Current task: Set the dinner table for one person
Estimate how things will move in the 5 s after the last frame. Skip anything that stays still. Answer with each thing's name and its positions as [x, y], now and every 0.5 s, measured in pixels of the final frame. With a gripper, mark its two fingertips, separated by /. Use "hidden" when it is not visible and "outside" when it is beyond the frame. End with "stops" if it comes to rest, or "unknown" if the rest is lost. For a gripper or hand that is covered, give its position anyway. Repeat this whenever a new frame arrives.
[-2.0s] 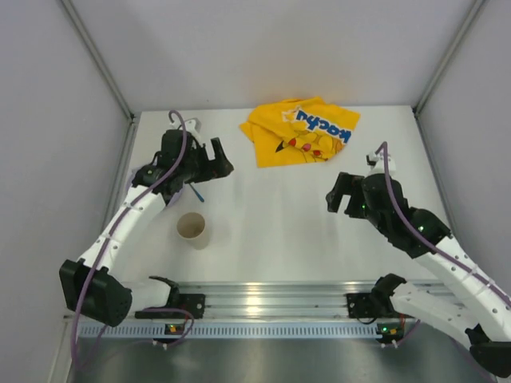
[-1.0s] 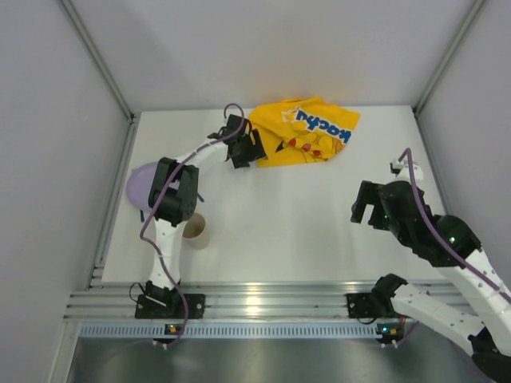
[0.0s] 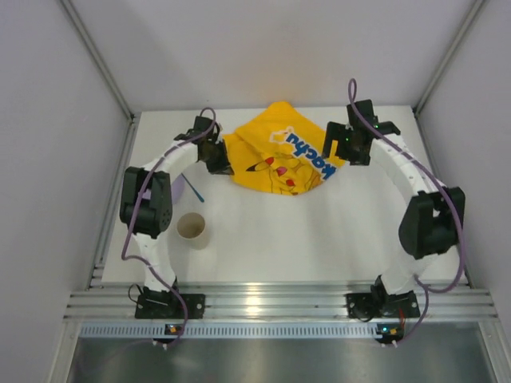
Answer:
yellow Pikachu placemat: [283, 149] [276, 160] [274, 161] [277, 163] [293, 169] [289, 188] [284, 191] stops
beige cup: [193, 231] [193, 231] [193, 231] [193, 231] [193, 231] [192, 233] [184, 244] [181, 248] [181, 248] [182, 248] [199, 229]
robot's left gripper: [234, 173]/[234, 173] [223, 192]/[223, 192] [222, 193]/[222, 193] [221, 198]/[221, 198] [218, 200]/[218, 200] [211, 205]/[211, 205] [194, 218]/[218, 205] [173, 197]/[200, 184] [148, 228]/[173, 210] [143, 234]/[168, 215] [143, 235]/[168, 217]
robot's right gripper: [324, 157]/[350, 162] [327, 165]/[351, 172] [330, 154]/[346, 162] [349, 164]/[349, 164] [378, 203]/[378, 203] [378, 199]/[385, 204] [340, 173]/[361, 184] [235, 207]/[254, 197] [189, 240]/[205, 223] [189, 247]/[202, 234] [196, 227]/[197, 226]

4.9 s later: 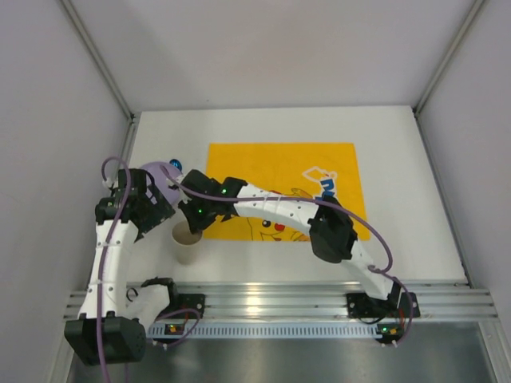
beige cup: [187, 242] [295, 132] [335, 137] [337, 146] [339, 148] [341, 147] [341, 147] hidden [341, 147] stops
purple plate: [155, 187] [155, 187] [155, 187] [155, 187] [155, 186] [157, 183] [165, 177] [171, 160] [256, 173] [282, 192] [284, 195]
blue spoon: [186, 179] [186, 179] [186, 179] [186, 179] [186, 179] [187, 178] [193, 174] stops
robot's left gripper: [143, 235]/[168, 217] [146, 230]/[170, 211] [152, 225]/[173, 206] [149, 221]/[168, 200] [143, 219]/[158, 197] [148, 218]/[160, 199] [152, 194]/[152, 194] [152, 178]/[152, 178] [230, 179]/[230, 179] [256, 198]/[256, 198] [236, 185]/[248, 181]
robot's right gripper: [193, 231]/[194, 230] [306, 130]/[307, 130] [348, 137]/[349, 137] [343, 148]/[359, 150] [337, 147]/[366, 153] [345, 159]/[376, 165] [308, 158]/[338, 157] [297, 165]/[327, 162] [324, 187]/[355, 185] [342, 207]/[374, 207] [334, 209]/[366, 207]

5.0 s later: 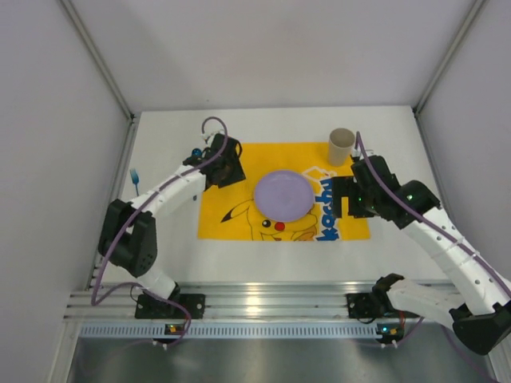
blue spoon: [196, 173] [196, 173] [196, 173] [196, 173] [196, 172] [193, 178] [225, 166] [252, 169] [269, 172] [282, 175] [323, 179]
robot's left gripper: [231, 181]/[242, 177] [191, 180]/[199, 177] [191, 168]/[197, 166] [195, 168]/[201, 167] [194, 164]/[194, 164] [193, 169]/[193, 169] [222, 151]/[222, 151] [258, 160]/[258, 160] [274, 159]/[274, 159] [267, 161]/[272, 159] [172, 198]/[190, 191]
robot's right gripper: [334, 209]/[366, 207] [335, 208]/[367, 207] [325, 198]/[357, 197] [319, 195]/[350, 193] [324, 191]/[354, 189] [318, 187]/[348, 185] [289, 168]/[314, 170] [276, 176]/[294, 180] [263, 184]/[276, 187] [272, 192]/[272, 192] [318, 196]/[318, 196]

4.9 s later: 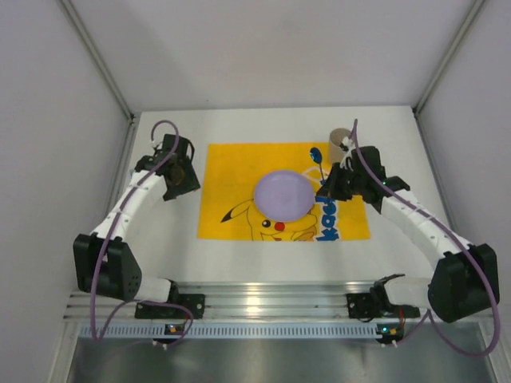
blue spoon: [322, 177] [329, 198] [332, 200] stops
blue fork: hidden [137, 195] [137, 195] [137, 195] [137, 195] [138, 194] [145, 190] [169, 186] [207, 171] [219, 189] [225, 199]
robot's left gripper: [177, 196]/[195, 190] [150, 208]/[167, 200] [146, 211]/[162, 204] [135, 205]/[150, 197] [133, 207]/[145, 199] [136, 188]/[141, 184] [138, 184]/[138, 184] [170, 179]/[170, 179] [215, 161]/[215, 161] [223, 181]/[223, 181] [217, 186]/[231, 184]
robot's right gripper: [317, 193]/[317, 193] [326, 210]/[326, 210] [321, 205]/[336, 212] [326, 202]/[350, 209] [330, 211]/[355, 218] [328, 207]/[353, 214] [328, 207]/[353, 214] [329, 202]/[354, 209] [338, 209]/[365, 217] [345, 214]/[373, 223] [343, 208]/[371, 216]

